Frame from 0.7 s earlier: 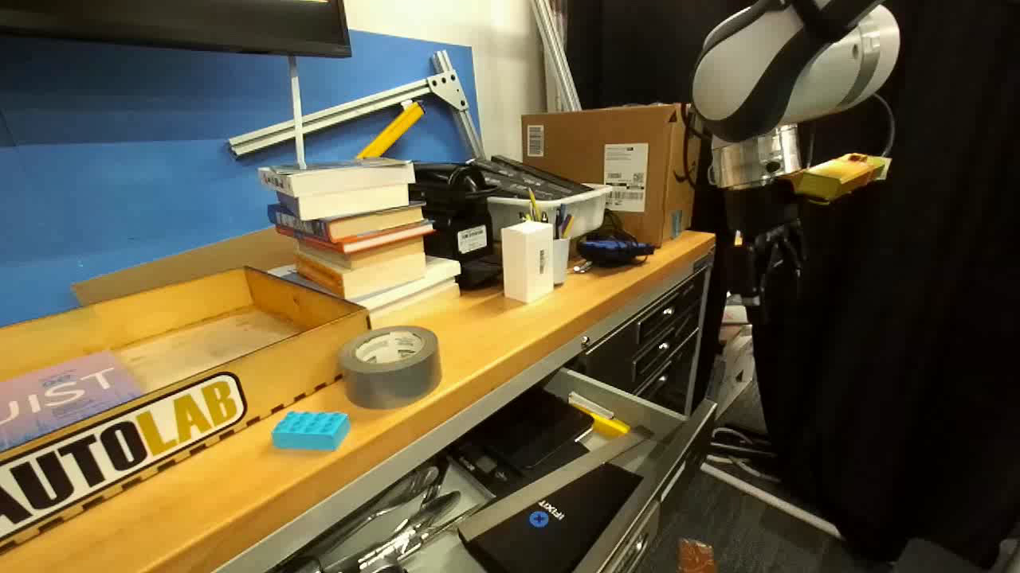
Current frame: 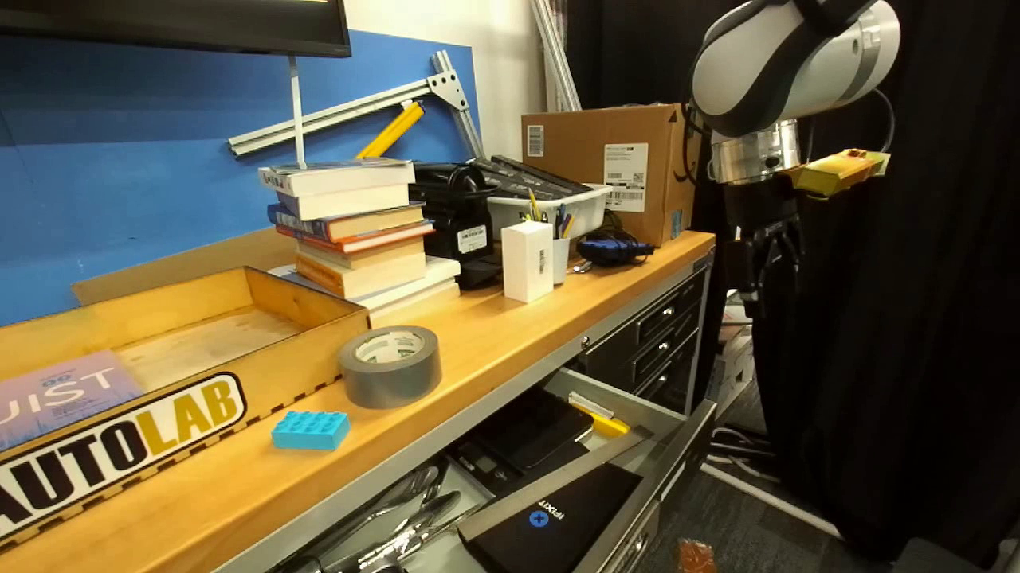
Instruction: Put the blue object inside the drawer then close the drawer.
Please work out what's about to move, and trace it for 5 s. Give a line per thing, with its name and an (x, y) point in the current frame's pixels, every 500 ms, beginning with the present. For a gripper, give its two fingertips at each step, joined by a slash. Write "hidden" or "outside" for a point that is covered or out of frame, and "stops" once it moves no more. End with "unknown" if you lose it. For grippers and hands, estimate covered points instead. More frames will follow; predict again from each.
gripper: (787, 295)/(757, 317) (787, 295)/(757, 317) (787, 295)/(757, 317) (787, 295)/(757, 317) (781, 297)/(752, 319) (665, 299)/(632, 332) (550, 334)/(506, 379) (464, 390)/(409, 450) (390, 391)/(321, 454) (356, 371)/(283, 429) (340, 403)/(268, 464)

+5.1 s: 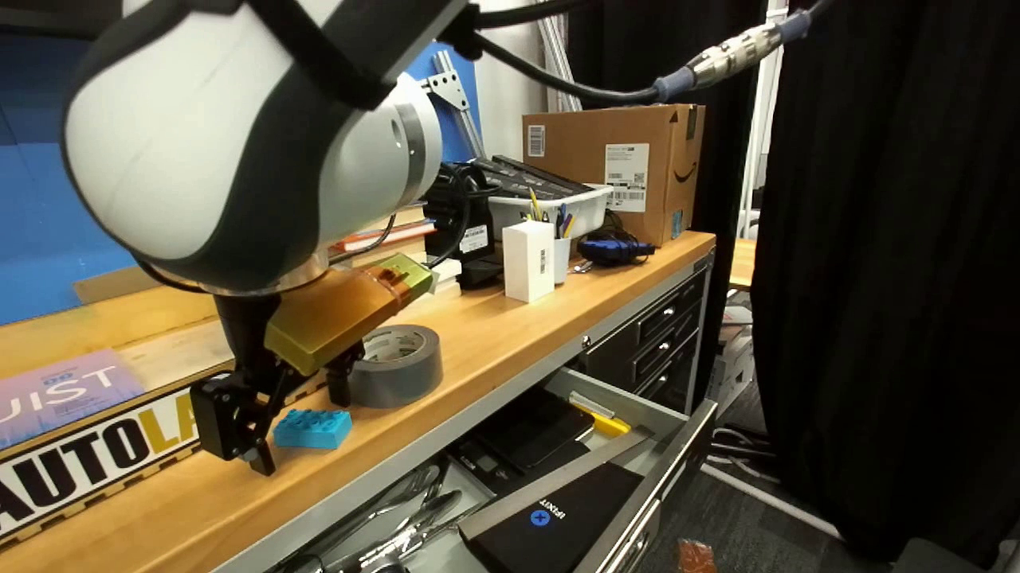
blue toy brick: (311, 430) (311, 430) (368, 427) (450, 425) (535, 424) (554, 442) (563, 464) (553, 462) (537, 453) (508, 435) hidden
metal tool drawer: (513, 492) (513, 492) (513, 492) (513, 492) (513, 492) (513, 492) (513, 492) (502, 490) (488, 487) (465, 483) (439, 480)
gripper: (339, 407)/(267, 468) (329, 421)/(288, 456) (368, 424)/(345, 447) (478, 412)/(463, 435) (545, 414)/(531, 434) (598, 425)/(567, 465) (689, 410)/(655, 452) (757, 457)/(734, 501) (713, 477)/(679, 518) (653, 454)/(604, 484) (628, 404)/(577, 427)

